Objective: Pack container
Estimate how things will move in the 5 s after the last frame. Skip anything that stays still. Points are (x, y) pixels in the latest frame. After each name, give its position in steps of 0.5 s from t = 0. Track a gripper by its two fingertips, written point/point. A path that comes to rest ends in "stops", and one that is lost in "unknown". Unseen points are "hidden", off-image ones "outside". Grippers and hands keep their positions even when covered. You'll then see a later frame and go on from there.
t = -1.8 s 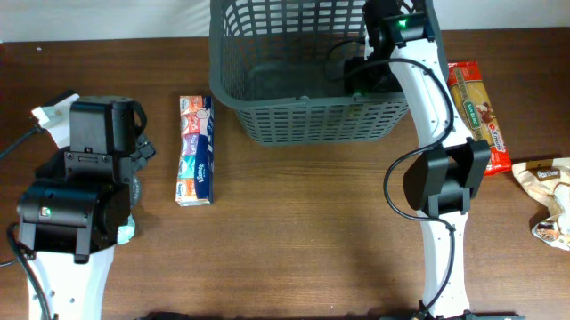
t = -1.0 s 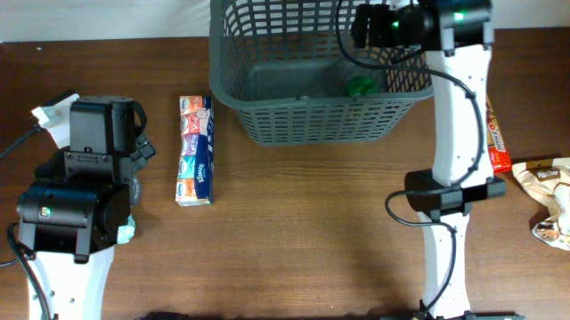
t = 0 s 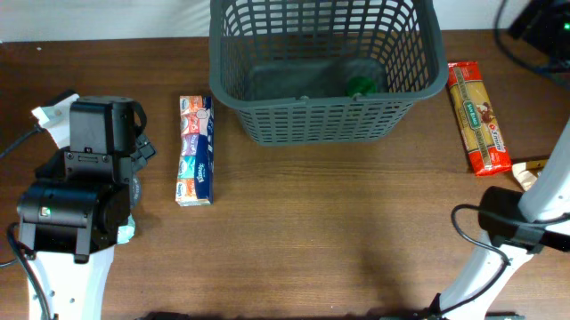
red spaghetti packet: (478, 118) (478, 118) (478, 118) (478, 118) (478, 118) (478, 118) (477, 118) (477, 118) (487, 108) (500, 94) (498, 63)
robot's right gripper: (524, 26)/outside (541, 117)/(565, 161) (539, 127)/outside (521, 98)/(564, 115) (480, 122)/(523, 126) (477, 134)/(519, 136) (472, 129)/(513, 130) (460, 136)/(499, 137) (472, 137)/(482, 137) (481, 130)/(484, 131) (539, 67)/(542, 68)

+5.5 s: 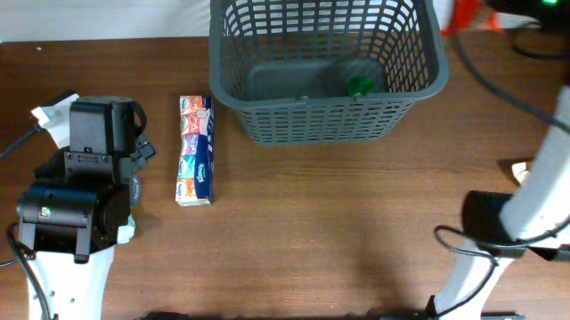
small jar with green lid: (360, 88) (360, 88) (360, 88) (360, 86) hidden hidden (320, 68) stops
red spaghetti packet: (475, 4) (367, 4) (374, 24) (385, 40) (378, 64) (375, 67) stops
robot's right gripper: outside outside (369, 32)/(372, 32) (380, 47)/(391, 47) (363, 48)/(391, 48) (379, 9)/(416, 9) (456, 24)/(535, 11) outside outside outside (555, 139)/outside

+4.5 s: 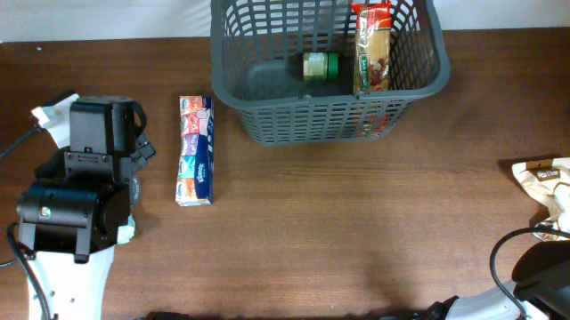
beige and brown food pouch: (551, 199) (551, 199) (551, 199) (551, 199) (551, 199) (551, 199) (551, 199) (551, 200) (550, 201) (555, 199) (557, 175)
robot's right gripper: outside (555, 139)/outside outside (561, 180)/outside (546, 188)/outside (546, 184)/outside (542, 193)/outside (543, 202)/outside (535, 207)/outside (547, 209)/(565, 211) (558, 189)/(558, 189)

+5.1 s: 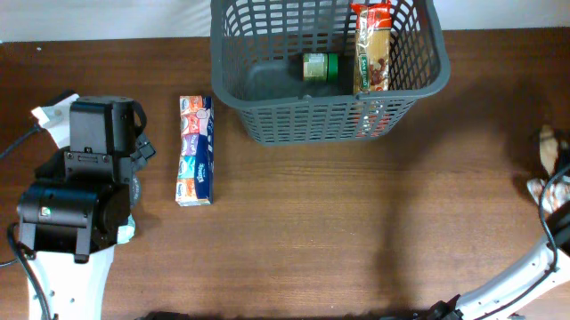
beige and brown food pouch: (557, 171) (542, 46) (483, 8) (419, 21) (381, 38) (346, 69) (314, 91) (303, 92) (297, 93) (294, 97) (293, 99)
robot's left gripper: (66, 168)/(122, 134) (66, 168)/(122, 134) (66, 168)/(122, 134) (66, 168)/(122, 134) (66, 168)/(122, 134) (66, 168)/(122, 134) (66, 168)/(122, 134) (66, 168)/(122, 134) (66, 168)/(122, 134) (78, 163)/(132, 130) (98, 165)/(152, 137)
robot's right gripper: (555, 178)/(555, 178) outside outside outside (373, 36)/(374, 36) (357, 47)/(380, 43) (355, 41)/(385, 35) outside outside outside (567, 134)/outside

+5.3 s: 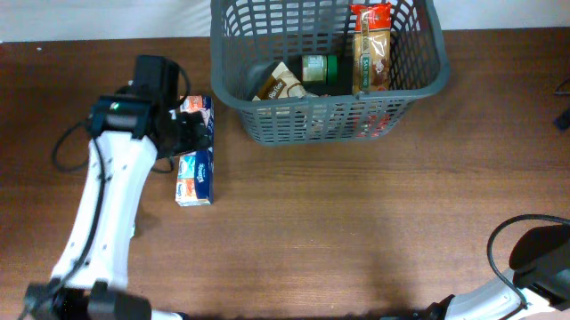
colourful Kleenex tissue multipack: (195, 150) (195, 150) (195, 150) (195, 150) (195, 150) (198, 150) (177, 146) (165, 92) (201, 21) (248, 32) (262, 39)
robot's left gripper: (149, 153)/(198, 139) (161, 144)/(207, 137) (165, 156)/(207, 147) (170, 157)/(210, 149) (182, 154)/(222, 149) (187, 164)/(224, 160) (190, 164)/(200, 162) (60, 85)/(71, 77) outside outside (255, 16)/(267, 15)

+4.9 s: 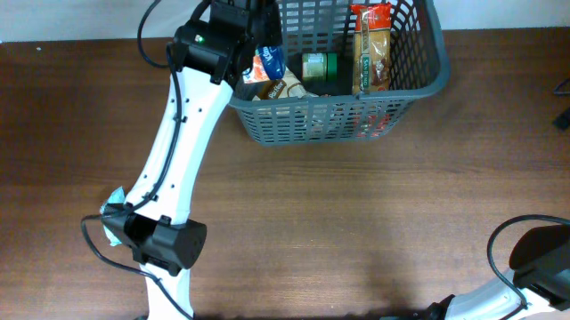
colourful Kleenex tissue multipack: (261, 37) (267, 46) (268, 60) (267, 71) stops
robot's left gripper: (253, 15)/(266, 14) (260, 31)/(272, 30) (260, 49)/(272, 49) (249, 56)/(284, 54) (237, 28)/(286, 28) (151, 28)/(216, 18) (61, 71)/(114, 28) (96, 110)/(154, 96) (47, 191)/(104, 161) (73, 203)/(117, 179) (79, 215)/(121, 192)

